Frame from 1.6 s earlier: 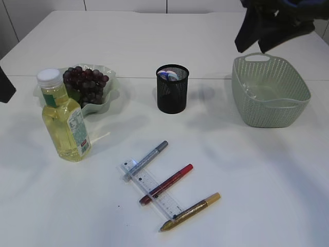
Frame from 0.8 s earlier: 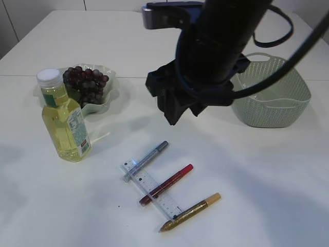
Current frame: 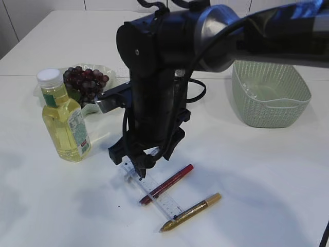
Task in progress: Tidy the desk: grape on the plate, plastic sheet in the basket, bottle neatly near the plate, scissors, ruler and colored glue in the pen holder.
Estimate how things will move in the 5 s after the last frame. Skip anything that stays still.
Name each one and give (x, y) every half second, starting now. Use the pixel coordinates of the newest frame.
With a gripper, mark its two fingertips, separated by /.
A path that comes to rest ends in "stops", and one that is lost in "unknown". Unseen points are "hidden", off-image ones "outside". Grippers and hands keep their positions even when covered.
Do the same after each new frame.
clear plastic ruler: (153, 189) (153, 189) (153, 189) (153, 189) (153, 190) (152, 190) (141, 174) (142, 129) (189, 60) (212, 16) (204, 13)
robot's right gripper: (139, 176)/(161, 159) (132, 186)/(155, 169) (127, 186)/(150, 171) (129, 188)/(151, 172) (133, 188)/(149, 177) (134, 187)/(147, 178) (118, 161)/(131, 153) (121, 124)/(135, 117) (174, 49)/(188, 48) outside outside

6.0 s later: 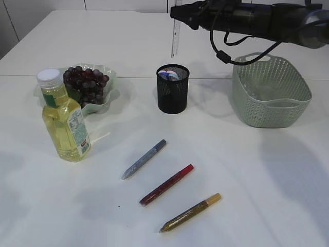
clear plastic ruler: (177, 23) (171, 30) (171, 39) (171, 47) (170, 74) (179, 81) stops
robot's right gripper: (169, 12)/(176, 11) (163, 27)/(170, 25) (163, 32)/(170, 30) (163, 39)/(170, 36) (162, 39)/(171, 35) (163, 13)/(173, 12) outside (188, 16)/(208, 16) (164, 66)/(187, 64) (180, 127)/(204, 126) (205, 184)/(234, 191)

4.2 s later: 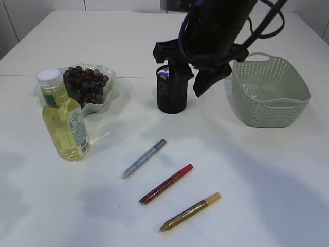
robot's left gripper: outside outside outside outside outside/(0, 174) outside/(1, 174) outside/(2, 173) outside/(3, 170) stops
robot's right gripper: (170, 97)/(193, 95) (190, 150)/(216, 151) (199, 182)/(228, 192) (201, 175)/(225, 194) (213, 170)/(237, 186) (190, 183)/(209, 202) (197, 197)/(216, 218) (191, 193)/(209, 214) (190, 199)/(207, 220) (191, 203)/(204, 218) (193, 206)/(201, 216)

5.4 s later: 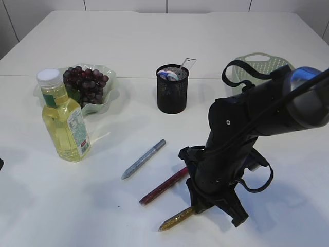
gold glitter glue pen: (190, 211) (178, 189) (197, 158) (206, 131) (203, 76) (195, 40) (183, 21) (174, 25) (169, 43) (168, 63) (168, 87)
robot's right gripper: (195, 208)/(198, 213) (183, 184)/(187, 188) (200, 147)/(203, 151) (208, 125)/(212, 128) (201, 65)/(205, 66) (191, 31)/(195, 31) (182, 15)/(186, 15) (170, 12)/(174, 11) (165, 39)/(168, 38) (159, 42)/(167, 39) (162, 22)/(171, 21)

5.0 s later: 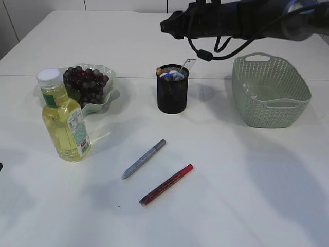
robot's left gripper: outside/(3, 173) outside/(5, 169) outside/(4, 171) outside/(3, 171) outside/(4, 165) outside/(6, 156) outside/(6, 156) outside/(6, 156) outside/(11, 156) outside/(14, 158) outside/(14, 158)
robot's right gripper: (161, 26)/(170, 25) (177, 39)/(187, 37) (158, 87)/(170, 85) (174, 138)/(188, 135) (164, 172)/(179, 178) (178, 157)/(188, 167) (175, 156)/(188, 170) (175, 165)/(188, 179) stops

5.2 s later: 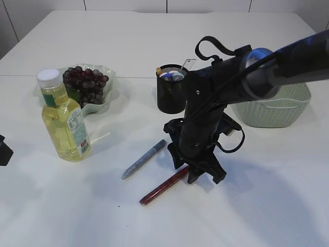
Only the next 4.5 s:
red glitter glue pen: (167, 185) (167, 185) (168, 187) (180, 146) (190, 99) (192, 36) (192, 24) (176, 29) (170, 41) (171, 47)
robot's left gripper: outside/(14, 158) outside/(14, 158) outside/(14, 158) outside/(14, 158) outside/(15, 159) outside/(12, 169) outside/(10, 176) outside/(8, 178) stops
robot's right gripper: (176, 169)/(189, 182) (178, 172)/(187, 181) (180, 174)/(185, 179) (180, 143)/(187, 146) (189, 74)/(193, 78) (195, 8)/(199, 11) (188, 2)/(192, 1) (168, 11)/(172, 9) (162, 21)/(166, 19) (162, 30)/(167, 27)

